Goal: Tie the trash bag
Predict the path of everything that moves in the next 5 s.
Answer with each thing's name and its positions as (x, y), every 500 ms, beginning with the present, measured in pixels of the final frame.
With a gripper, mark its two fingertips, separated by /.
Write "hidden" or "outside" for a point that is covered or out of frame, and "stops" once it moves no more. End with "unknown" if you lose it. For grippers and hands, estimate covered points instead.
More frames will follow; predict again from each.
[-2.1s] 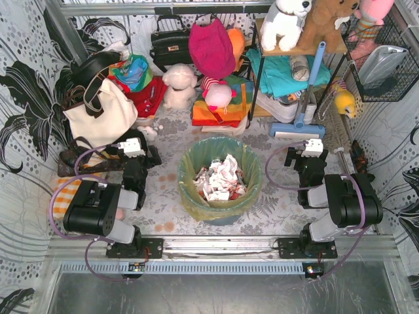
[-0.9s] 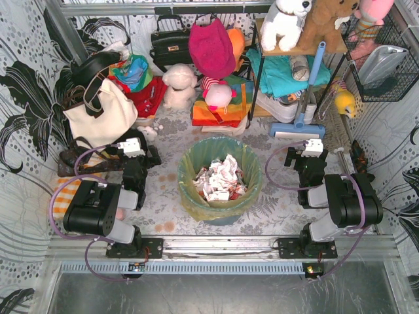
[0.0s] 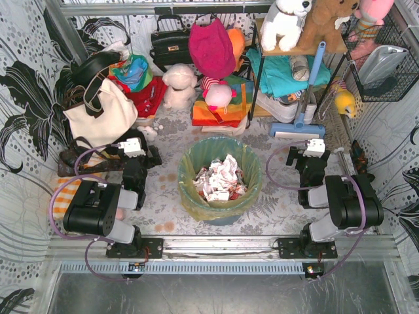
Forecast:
yellow plastic trash bag: (220, 178) (220, 178) (220, 178) (220, 178) (220, 178) (220, 178) (220, 178) (221, 175) (224, 167) stops
teal trash bin: (220, 181) (220, 181) (220, 181) (220, 181) (220, 181) (220, 181) (220, 182) (222, 179) (224, 172) stops
robot's left gripper: (135, 149)/(156, 147) (129, 137)/(151, 130) (139, 133)/(161, 125) (155, 145)/(176, 137) (173, 167)/(189, 163) (179, 176)/(187, 174) (183, 176)/(186, 176) (185, 169)/(188, 168) (191, 151)/(194, 151) (191, 147)/(198, 147) (183, 140)/(194, 140)
robot's right gripper: (294, 149)/(316, 151) (300, 141)/(323, 145) (296, 135)/(319, 140) (281, 129)/(298, 132) (250, 149)/(261, 148) (248, 153)/(254, 152) (248, 154)/(250, 153) (251, 152)/(251, 152) (257, 150)/(258, 150) (256, 150)/(263, 151) (279, 143)/(290, 146)

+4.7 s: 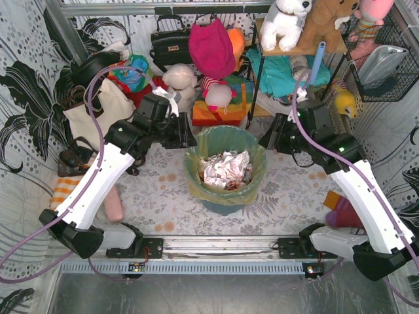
yellow plastic trash bag: (225, 166) (225, 166) (224, 165) (222, 164) (222, 164) (221, 164) (221, 165) (222, 166) (222, 164) (221, 162) (221, 157)
robot's left gripper: (188, 144)/(198, 144) (184, 140)/(193, 140) (185, 146)/(192, 146) (188, 151)/(191, 151) (188, 151)/(190, 151) stops
robot's right gripper: (260, 141)/(269, 143) (281, 158)/(292, 162) (261, 182)/(270, 187) (253, 182)/(261, 187) (250, 187)/(255, 191) (249, 191)/(253, 193) (250, 191)/(250, 191) (258, 187)/(258, 187) (264, 173)/(264, 173) (259, 143)/(259, 143) (244, 127)/(244, 127)

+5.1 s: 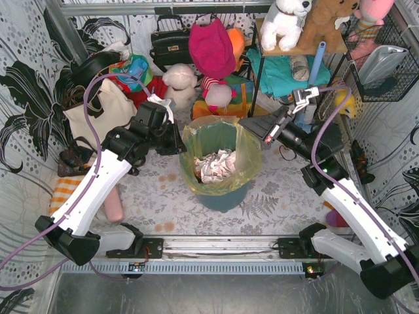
yellow plastic trash bag: (221, 156) (223, 156) (222, 156) (222, 156) (224, 158) (225, 160) (225, 160) (226, 160) (229, 160) (230, 160) (233, 160)
teal trash bin: (221, 167) (221, 167) (219, 167) (220, 167) (223, 168) (224, 170) (224, 170) (225, 170) (227, 170) (228, 170) (231, 170)
robot's left gripper: (186, 150)/(188, 150) (188, 149)/(190, 149) (186, 149)/(188, 149) (187, 150)/(189, 150) (190, 152)/(191, 152) (190, 157)/(193, 156) (178, 149)/(187, 146) (177, 178)/(187, 174) (186, 181)/(195, 177) (183, 180)/(191, 176) (190, 183)/(197, 179)
robot's right gripper: (239, 120)/(239, 120) (226, 108)/(226, 108) (234, 112)/(238, 112) (220, 144)/(229, 143) (209, 141)/(217, 140) (210, 132)/(217, 131) (220, 133)/(230, 132) (224, 143)/(236, 141) (223, 146)/(235, 144) stops

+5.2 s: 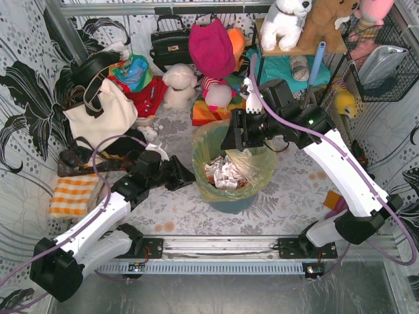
robot's left gripper: (194, 184)/(200, 180) (191, 182)/(197, 179) (198, 189)/(203, 185) (200, 187)/(204, 184) (199, 187)/(205, 182) (204, 184)/(205, 182) (201, 179)/(201, 179) (194, 167)/(195, 167) (190, 189)/(192, 187) (198, 190)/(199, 189) (200, 191)/(201, 190)

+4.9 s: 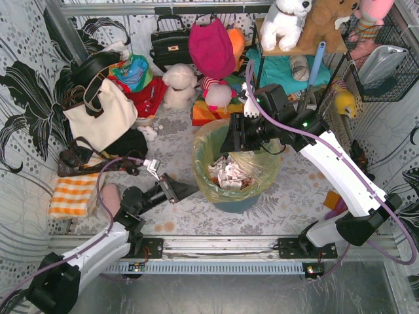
yellow plastic trash bag: (236, 161) (236, 161) (235, 160) (234, 159) (234, 158) (235, 159) (235, 157) stops
robot's left gripper: (200, 190)/(200, 190) (203, 191)/(204, 190) (206, 187)/(206, 187) (201, 179)/(201, 179) (200, 172)/(200, 172) (202, 162)/(202, 162) (212, 139)/(212, 139) (214, 114)/(214, 114) (197, 114)/(201, 122) (206, 123)/(213, 127) (196, 133)/(204, 139)
robot's right gripper: (222, 150)/(231, 149) (221, 148)/(231, 148) (222, 149)/(231, 148) (222, 149)/(230, 149) (224, 151)/(224, 151) (229, 147)/(229, 147) (246, 128)/(246, 128) (251, 98)/(251, 98) (263, 96)/(263, 96) (260, 101)/(260, 101) (259, 102)/(259, 102)

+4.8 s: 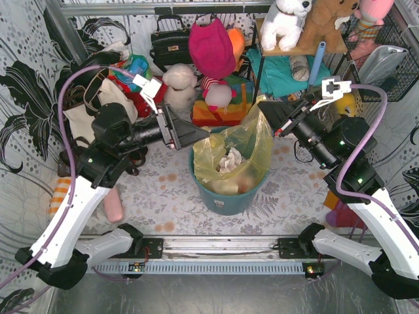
yellow plastic trash bag: (233, 154) (233, 154) (234, 154) (234, 154) (234, 154) (234, 155) (232, 155) (232, 155) (232, 153) (229, 143) (224, 146)
robot's left gripper: (203, 130)/(210, 135) (199, 140)/(207, 145) (216, 130)/(218, 136) (215, 139)/(216, 145) (216, 140)/(218, 147) (207, 112)/(207, 129) (207, 113)/(207, 130) (209, 113)/(208, 130) (216, 107)/(216, 121) (212, 80)/(209, 103) (217, 105)/(216, 121)
robot's right gripper: (260, 102)/(260, 102) (259, 103)/(259, 103) (260, 103)/(260, 103) (263, 105)/(263, 105) (263, 107)/(263, 107) (255, 109)/(260, 107) (236, 123)/(250, 115) (237, 138)/(248, 126) (221, 127)/(229, 118) (266, 91)/(276, 77) (235, 89)/(253, 78)

